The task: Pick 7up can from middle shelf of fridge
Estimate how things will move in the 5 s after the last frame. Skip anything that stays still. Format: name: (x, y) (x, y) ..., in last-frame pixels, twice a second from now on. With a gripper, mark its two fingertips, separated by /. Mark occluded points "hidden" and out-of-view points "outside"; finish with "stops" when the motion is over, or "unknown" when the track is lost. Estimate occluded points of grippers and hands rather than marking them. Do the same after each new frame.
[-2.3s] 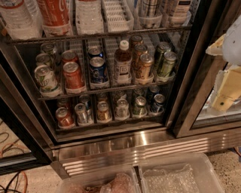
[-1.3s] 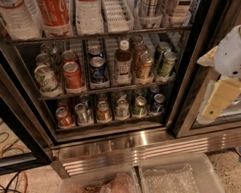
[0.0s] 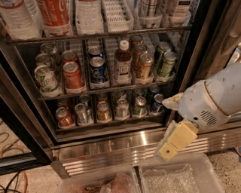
yellow-fingered robot gripper: (157, 158)/(163, 102) (138, 164)/(150, 107) (116, 172)/(135, 112) (97, 178)/(123, 116) (85, 176)/(116, 118) (74, 174)/(109, 120) (65, 170)/(104, 120) (57, 165)/(100, 117) (51, 157)/(95, 112) (42, 151)/(87, 106) (43, 145)/(88, 102)

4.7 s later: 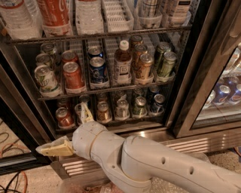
yellow-fingered robot gripper: (37, 150)/(82, 103) (43, 145)/(88, 102) (41, 146)/(87, 103) (39, 140)/(84, 101) (37, 134)/(79, 100) (35, 129)/(74, 98) (33, 124)/(72, 93) (34, 115)/(68, 90) (33, 109)/(66, 88) (31, 108)/(65, 87) (29, 104)/(63, 83)

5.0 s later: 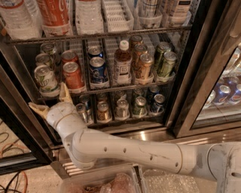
yellow-fingered robot gripper: (29, 104)/(63, 83) (25, 102)/(59, 79) (22, 100)/(57, 76) (21, 98)/(55, 74) (21, 98)/(54, 74) (23, 98)/(56, 75) (29, 96)/(57, 75) (37, 88)/(56, 76) (38, 88)/(58, 76) stops

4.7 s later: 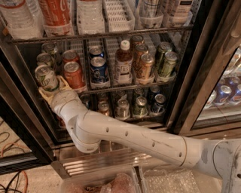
yellow-fingered robot gripper: (40, 89)/(59, 77) (39, 88)/(59, 76) (39, 88)/(59, 76) (36, 90)/(59, 76) (31, 95)/(62, 75) (35, 91)/(60, 76) (37, 89)/(58, 76) (36, 86)/(56, 74) (36, 85)/(56, 73) (34, 87)/(58, 72) (28, 92)/(64, 69)

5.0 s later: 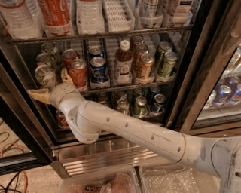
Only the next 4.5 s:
white and green 7up can: (47, 78) (47, 78) (47, 78) (47, 78) (45, 77) (42, 74) (39, 72) (27, 65) (24, 82) (24, 98)
green 7up can: (47, 64) (47, 64) (47, 64) (47, 64) (47, 64) (47, 65) (47, 65) hidden hidden (46, 77)
green 7up can: (52, 54) (52, 54) (52, 54) (52, 54) (52, 54) (52, 54) (52, 54) (51, 59) (50, 62) (49, 64)
yellow-fingered robot gripper: (28, 92)/(64, 69) (28, 91)/(63, 69) (31, 89)/(61, 71) (35, 85)/(58, 72) (34, 83)/(55, 70) (31, 82)/(52, 68) (28, 81)/(49, 65) (16, 76)/(38, 57) (14, 94)/(35, 72) (14, 112)/(35, 87)

